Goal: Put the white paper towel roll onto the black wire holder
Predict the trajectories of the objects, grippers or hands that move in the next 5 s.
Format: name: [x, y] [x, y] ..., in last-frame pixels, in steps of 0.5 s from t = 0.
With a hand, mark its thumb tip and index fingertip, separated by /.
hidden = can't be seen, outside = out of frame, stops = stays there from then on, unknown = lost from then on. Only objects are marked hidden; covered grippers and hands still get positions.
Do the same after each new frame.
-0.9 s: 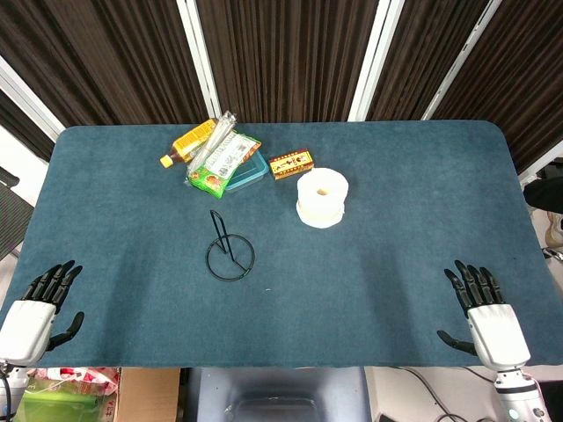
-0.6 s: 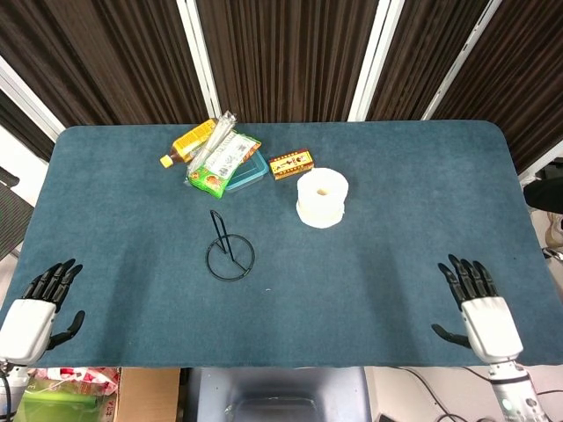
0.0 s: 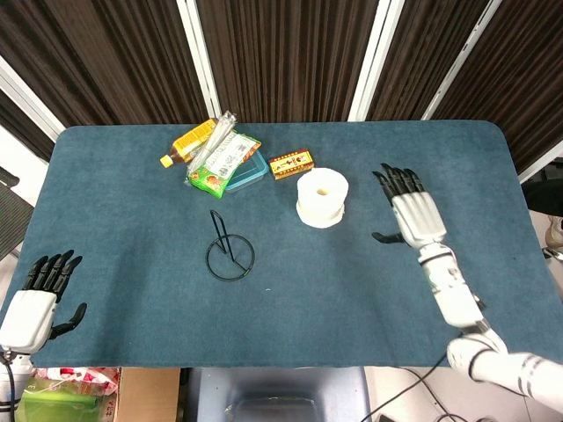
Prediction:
white paper towel roll: [322, 198] [322, 198] [321, 198] [320, 199] [312, 194] [291, 184] [260, 182] [229, 194] [214, 206] [213, 217] [219, 244]
left robot hand: [84, 304]/[81, 257] [84, 298]/[78, 252] [85, 296]/[79, 249] [85, 294]/[79, 247] [87, 295]/[83, 248] [99, 296]/[96, 249] [94, 298]/[92, 250] [86, 300]/[81, 251] [77, 300]/[71, 251] stops
right robot hand: [373, 235]/[374, 172] [354, 221]/[350, 164] [340, 218]/[336, 164] [326, 219]/[321, 169] [316, 214]/[311, 163] [300, 212]/[292, 147] [270, 214]/[261, 139] [238, 226]/[227, 152] [223, 235]/[210, 164] [222, 243]/[208, 176] [229, 243]/[211, 171]

